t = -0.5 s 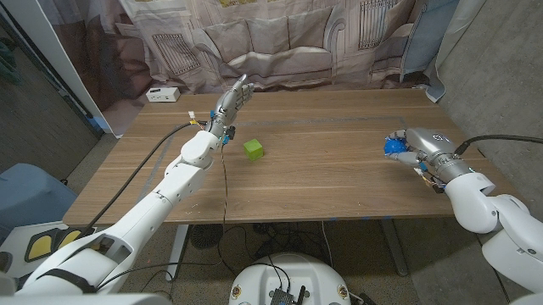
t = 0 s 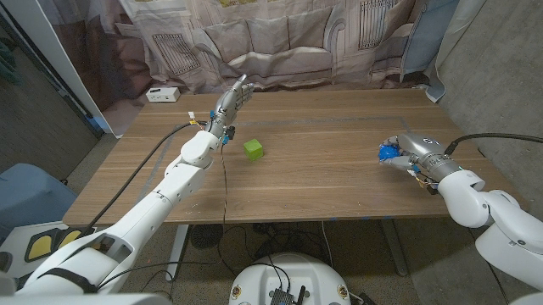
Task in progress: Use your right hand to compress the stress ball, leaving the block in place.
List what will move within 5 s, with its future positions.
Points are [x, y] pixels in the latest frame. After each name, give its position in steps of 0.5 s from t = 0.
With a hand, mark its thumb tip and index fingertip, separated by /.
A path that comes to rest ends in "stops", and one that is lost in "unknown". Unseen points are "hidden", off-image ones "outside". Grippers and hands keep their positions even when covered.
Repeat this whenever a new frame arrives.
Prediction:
blue spiky stress ball: [389, 152] [381, 158] [373, 163] [365, 168] [359, 171] stops
right robot hand: [380, 162]/[380, 146] [373, 167]/[372, 151] [365, 172]/[365, 156] [358, 177]/[356, 161] [352, 180]/[350, 164] [350, 183]/[347, 167] [350, 185]/[346, 169] [350, 186]/[347, 169] [350, 186]/[347, 167] stops

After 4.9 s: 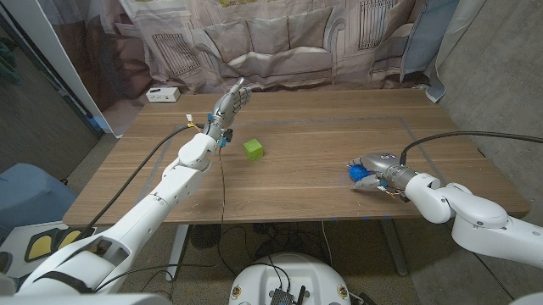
right robot hand: [351, 186]/[347, 165] [350, 181]/[347, 158] [348, 176]/[346, 151] [345, 167]/[346, 145] [343, 157]/[347, 138] [342, 147]/[349, 129] [343, 137]/[349, 120] [347, 126]/[352, 113] [351, 115]/[355, 105] [351, 107]/[354, 99] [349, 107]/[352, 96]

